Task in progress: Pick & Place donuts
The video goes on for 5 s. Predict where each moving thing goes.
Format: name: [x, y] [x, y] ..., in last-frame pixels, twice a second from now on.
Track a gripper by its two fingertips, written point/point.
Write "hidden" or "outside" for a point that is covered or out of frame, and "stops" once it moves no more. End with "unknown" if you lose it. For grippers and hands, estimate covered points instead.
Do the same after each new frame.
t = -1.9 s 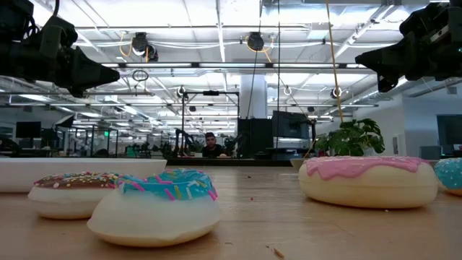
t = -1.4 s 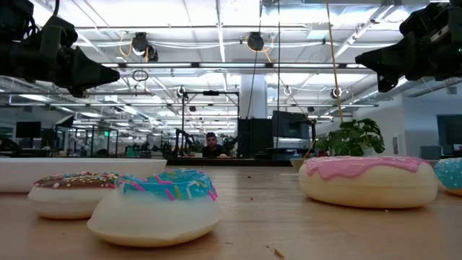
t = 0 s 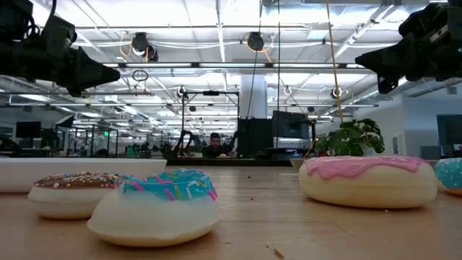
blue donut with white sprinkles: [456, 176] [456, 176] [456, 176] [456, 176] [456, 176] [456, 176] [456, 176] [457, 176] [458, 176] [431, 120] [404, 65]
robot's left gripper: [123, 75]/[123, 74] [123, 68]/[123, 67] [123, 75]/[123, 75] [123, 63]/[123, 63] [123, 63]/[123, 62] [122, 61]/[122, 60] [122, 60]/[122, 59] [122, 62]/[123, 61] stops
robot's right gripper: [362, 77]/[362, 77] [362, 67]/[362, 67] [363, 34]/[363, 34] [394, 42]/[394, 42] outside outside outside outside outside outside [406, 28]/[404, 29]

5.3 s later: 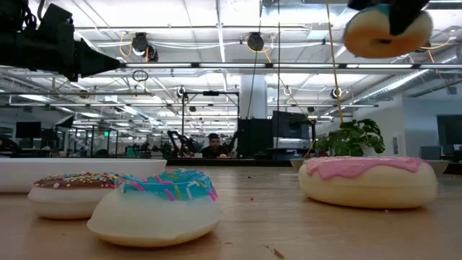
blue donut with white sprinkles: [388, 32] [335, 93] [345, 148] [349, 159] [350, 164] stops
robot's right gripper: [389, 45]/[387, 46] [333, 108]/[333, 108] [342, 163]/[342, 163] [354, 173]/[348, 169] [365, 159]/[351, 153] [359, 94]/[347, 103] [358, 77]/[358, 78] [351, 60]/[351, 60] [340, 97]/[336, 98] [342, 135]/[307, 136] [344, 185]/[307, 177]

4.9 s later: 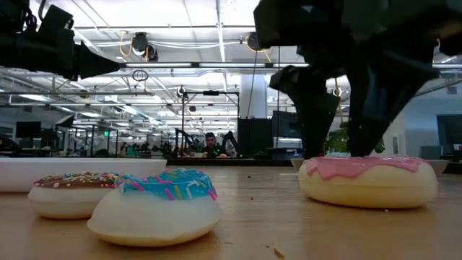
pink frosted donut: [368, 182] [367, 181] [364, 137] [361, 93] [363, 67] [384, 116] [401, 155] [400, 156] stops
robot's right gripper: [345, 175]/[307, 169] [350, 211]/[317, 201] [313, 177]/[310, 177] [322, 66]/[321, 66] [362, 79]/[362, 79] [397, 147]/[397, 147] [391, 169]/[391, 169] [391, 167]/[384, 167] [382, 140]/[373, 140] [356, 68]/[349, 75] [446, 70]/[445, 71]

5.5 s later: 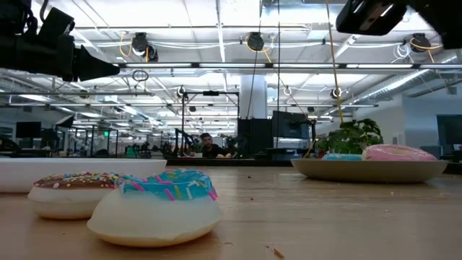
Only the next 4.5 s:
pink frosted donut: [399, 158] [399, 158] [399, 158] [399, 158] [399, 158] [399, 158] [399, 158] [399, 158] [404, 151] [406, 147]
dark chocolate frosted donut: hidden hidden hidden hidden hidden [453, 113] [400, 109] [333, 105] [339, 138] [343, 158]
beige round plate: [370, 170] [370, 170] [370, 170] [370, 170] [370, 170] [370, 170] [370, 170] [370, 170] [378, 171] [383, 171]
robot's right gripper: outside outside/[443, 82] outside outside outside outside [334, 51]/[333, 53] [327, 120]/[327, 120] [330, 166]/[330, 166] [330, 171]/[329, 171]

